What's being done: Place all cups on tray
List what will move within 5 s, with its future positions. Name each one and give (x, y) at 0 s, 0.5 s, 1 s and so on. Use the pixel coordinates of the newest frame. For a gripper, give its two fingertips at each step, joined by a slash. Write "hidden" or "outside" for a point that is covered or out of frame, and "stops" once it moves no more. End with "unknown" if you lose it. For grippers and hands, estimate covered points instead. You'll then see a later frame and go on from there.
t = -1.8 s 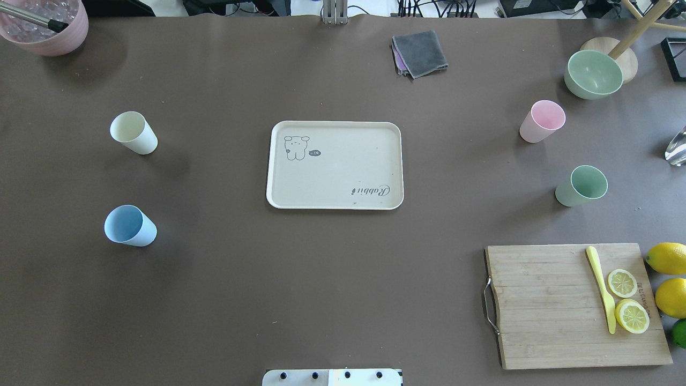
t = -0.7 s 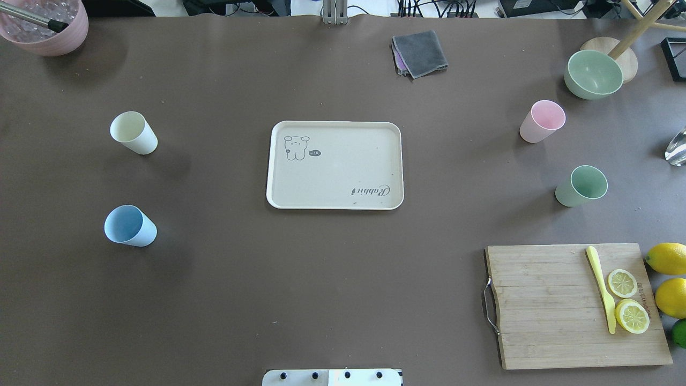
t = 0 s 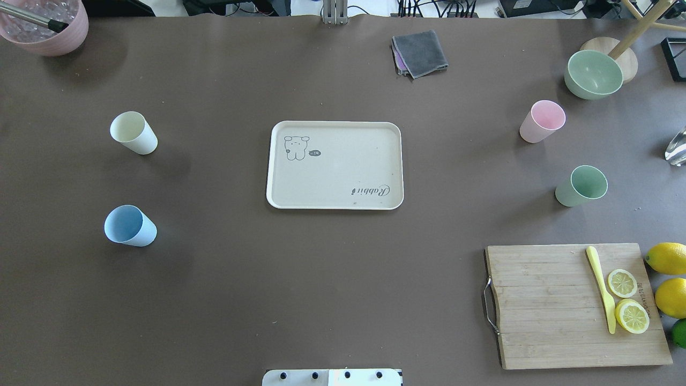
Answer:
cream cup: (134, 133) (134, 133) (134, 133) (134, 133) (134, 133) (136, 132) (158, 118) (199, 109) (284, 121) (298, 136) (298, 136)
robot's left gripper: outside outside outside/(14, 76) (57, 94)/(89, 97) (95, 115)/(127, 120) (116, 131)/(141, 136) (155, 120)/(156, 120) (227, 108)/(229, 108) (274, 125)/(276, 125) (286, 137)/(290, 138) (240, 91)/(276, 91)
robot's right gripper: outside outside (607, 95)/(648, 97) (559, 100)/(600, 100) (552, 104)/(593, 103) (551, 105)/(592, 104) (551, 105)/(592, 104) (550, 106)/(591, 105) (550, 107)/(590, 106) stops

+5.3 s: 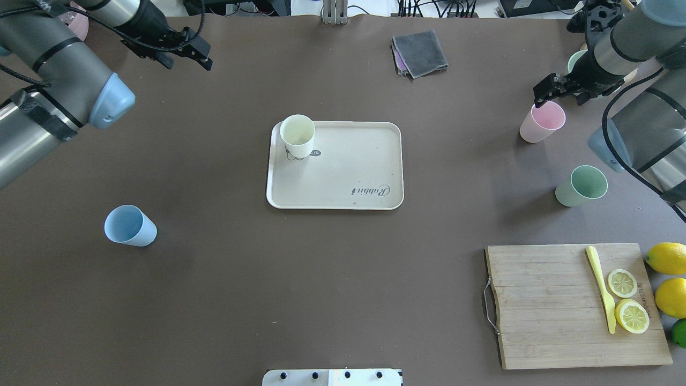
pink cup: (542, 121) (542, 121) (542, 121) (538, 124) (492, 104) (410, 115) (382, 130) (377, 134) stops
robot's left gripper: (178, 67)/(214, 68) (150, 60)/(185, 64) (150, 61)/(185, 65) (149, 61)/(184, 65) (148, 60)/(183, 64) (147, 60)/(183, 64) (148, 60)/(183, 64) (143, 66)/(178, 70) (96, 126)/(132, 132) (81, 193)/(116, 201) (94, 220)/(127, 228)
robot's right gripper: (538, 104)/(577, 101) (542, 108)/(577, 104) (547, 120)/(572, 117) (548, 124)/(551, 124) (508, 105)/(509, 105) (421, 120)/(422, 120) (388, 134)/(395, 135) (381, 106)/(419, 113) (437, 70)/(477, 76) (509, 59)/(549, 62) (544, 65)/(584, 65)

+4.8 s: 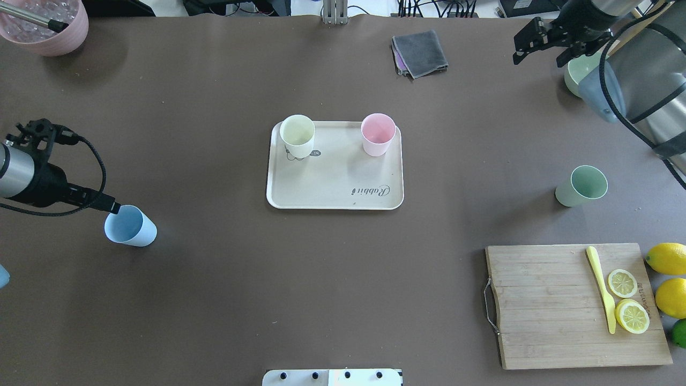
blue cup: (131, 226) (139, 225) (186, 204) (260, 173) (293, 163) (297, 168) stops
green cup: (582, 186) (582, 186) (582, 186) (582, 186) (582, 186) (582, 186) (582, 186) (582, 186) (582, 186) (517, 171) (440, 158)
robot's left gripper: (88, 212)/(122, 221) (114, 224)/(126, 227) (166, 207)/(167, 207) (249, 172)/(250, 172) (282, 162)/(283, 162) (266, 148)/(292, 149) (172, 81)/(212, 83) (115, 58)/(154, 63) stops
robot's right gripper: (533, 63)/(574, 64) (549, 67)/(590, 67) (572, 86)/(613, 85) (598, 115)/(639, 112) (602, 121)/(643, 119) (608, 130)/(650, 128) (612, 160)/(653, 158) (596, 183)/(634, 181) (591, 191)/(600, 190) (558, 169)/(560, 169) (447, 161)/(449, 161)

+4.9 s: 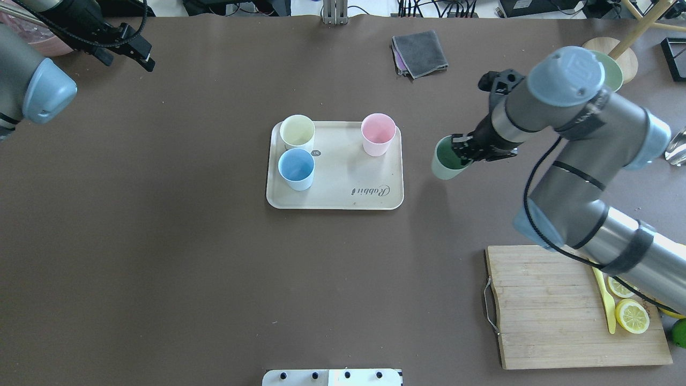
green cup: (452, 157) (382, 166) (373, 170) stops
robot's left gripper: (112, 62)/(151, 68) (114, 63)/(152, 69) (114, 63)/(153, 69) (79, 65)/(118, 72) outside outside outside outside stops
robot's right gripper: (468, 159)/(470, 160) (393, 168)/(395, 168) (377, 161)/(397, 165) (434, 111)/(474, 116) (580, 91)/(621, 88) outside outside outside stops

